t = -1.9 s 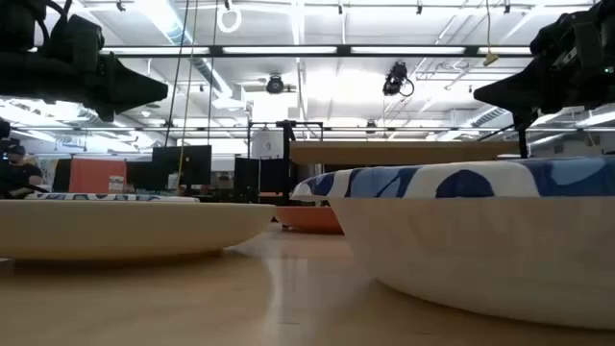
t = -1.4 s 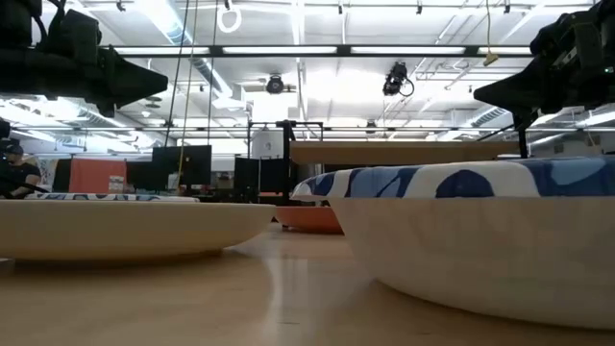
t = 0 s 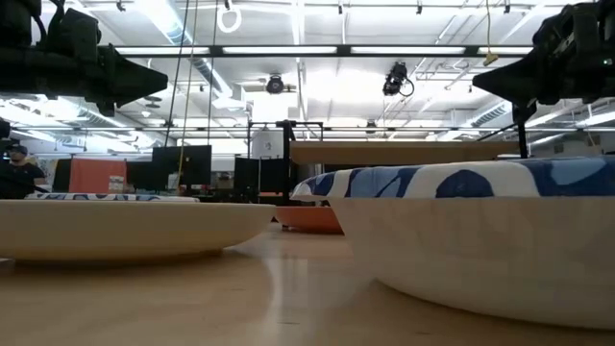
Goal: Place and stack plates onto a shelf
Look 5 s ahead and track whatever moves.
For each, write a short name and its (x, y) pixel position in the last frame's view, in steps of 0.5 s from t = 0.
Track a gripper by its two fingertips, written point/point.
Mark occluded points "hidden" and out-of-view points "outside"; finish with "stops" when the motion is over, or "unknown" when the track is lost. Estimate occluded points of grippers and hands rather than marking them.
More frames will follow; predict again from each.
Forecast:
robot's right gripper: (472, 82)/(472, 83) (474, 76)/(469, 93) (478, 32)/(470, 60) (468, 24)/(463, 50) (508, 74)/(510, 98) (530, 131)/(539, 147) (523, 176)/(533, 190) (527, 210)/(538, 219) (533, 221)/(540, 225) (531, 220)/(535, 223) (530, 219)/(534, 222)

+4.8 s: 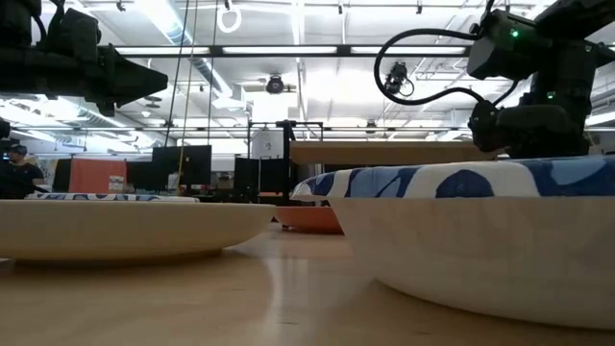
blue-patterned paper bowl: hidden hidden hidden (490, 165) (428, 93) (371, 63) (345, 88) (334, 125) (331, 133) stops
robot's right gripper: (529, 220)/(533, 222) (526, 211)/(529, 215) (513, 184)/(515, 187) (497, 168)/(499, 170) (440, 87)/(441, 88) (395, 51)/(395, 53) (363, 93)/(364, 94) (361, 124)/(362, 125) (359, 132)/(360, 133) stops

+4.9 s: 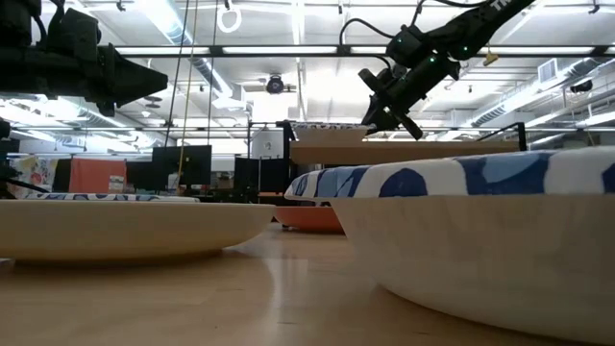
robot's right gripper: (356, 129)/(360, 133) (354, 126)/(360, 133) (352, 123)/(363, 135) (347, 114)/(359, 125) (347, 103)/(357, 116) (346, 77)/(352, 92) (372, 32)/(372, 58) (441, 65)/(434, 80) (492, 158)/(484, 160) (509, 211)/(500, 204) (506, 225)/(499, 215)

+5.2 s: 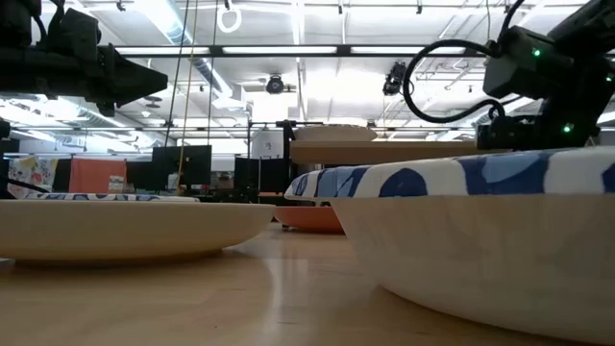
purple plate: hidden hidden hidden hidden hidden (466, 136) (461, 78) (459, 66) (453, 83) (449, 102) (445, 122)
robot's right gripper: (509, 234)/(503, 224) (508, 233)/(505, 228) (510, 234)/(508, 231) (500, 217)/(497, 216) (488, 169)/(485, 170) (476, 94)/(476, 95) (475, 15)/(474, 17) (470, 27)/(470, 28) (464, 77)/(464, 77) (450, 103)/(449, 102) (444, 125)/(444, 125)

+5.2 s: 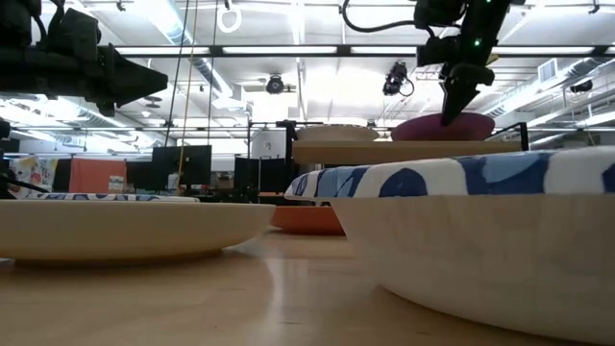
robot's left gripper: (167, 85)/(167, 80) (167, 85)/(167, 80) (167, 85)/(167, 80) (167, 85)/(167, 80) (166, 82)/(167, 77) (167, 52)/(165, 44) (172, 77)/(168, 70) (103, 113)/(93, 105) (56, 166)/(40, 159) (64, 194)/(37, 196) (65, 212)/(38, 218)
robot's right gripper: (443, 126)/(443, 126) (434, 123)/(434, 123) stops

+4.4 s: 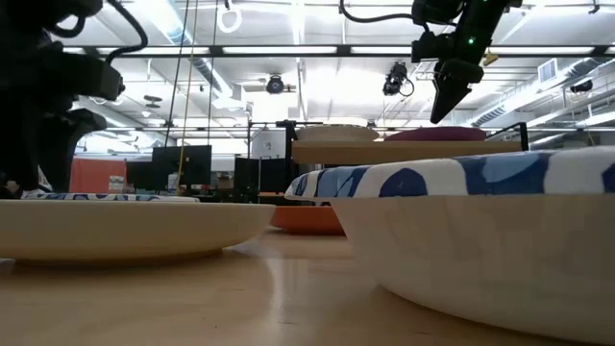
blue-patterned paper bowl: (111, 211) (112, 207) (113, 202) (113, 198) (106, 177) (139, 150) (184, 132) (236, 107) (287, 82) (323, 88) (334, 114)
robot's left gripper: (62, 189)/(35, 190) (66, 209)/(40, 215) (62, 213)/(46, 217) (59, 211)/(50, 214) (98, 139)/(90, 139) (144, 104)/(144, 103) (193, 66)/(193, 66) outside (289, 6)/(289, 6) (320, 68)/(320, 68) (329, 103)/(329, 103)
robot's right gripper: (433, 123)/(432, 122) (432, 123)/(432, 122) (430, 122)/(430, 121) (430, 122)/(430, 121) (430, 122)/(430, 121) (430, 122)/(430, 121) (430, 122)/(430, 121) (432, 108)/(431, 107) (432, 86)/(431, 89) (434, 79)/(431, 83) (435, 77)/(432, 81)

